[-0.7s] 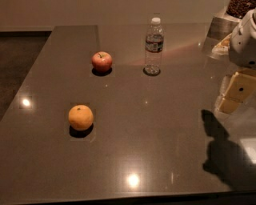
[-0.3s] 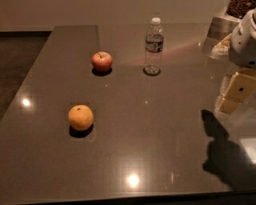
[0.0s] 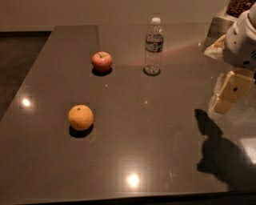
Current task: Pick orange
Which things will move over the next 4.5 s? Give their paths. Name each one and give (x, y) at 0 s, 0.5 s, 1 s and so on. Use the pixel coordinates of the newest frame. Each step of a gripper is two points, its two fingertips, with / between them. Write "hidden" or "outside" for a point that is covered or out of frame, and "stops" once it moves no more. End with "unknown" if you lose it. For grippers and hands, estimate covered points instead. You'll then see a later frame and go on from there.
orange: (81, 118) (81, 118) (81, 118) (81, 118) (81, 118) (81, 118) (81, 118) (81, 118) (80, 112) (80, 106)
robot gripper: (213, 117)/(205, 53) (183, 125)/(175, 62) (154, 134)/(146, 70) (127, 140)/(124, 79) (106, 143)/(107, 84) (91, 145)/(93, 88) (80, 147)/(82, 91) (76, 138)/(77, 103) (76, 128)/(76, 101) (77, 121)/(76, 94)

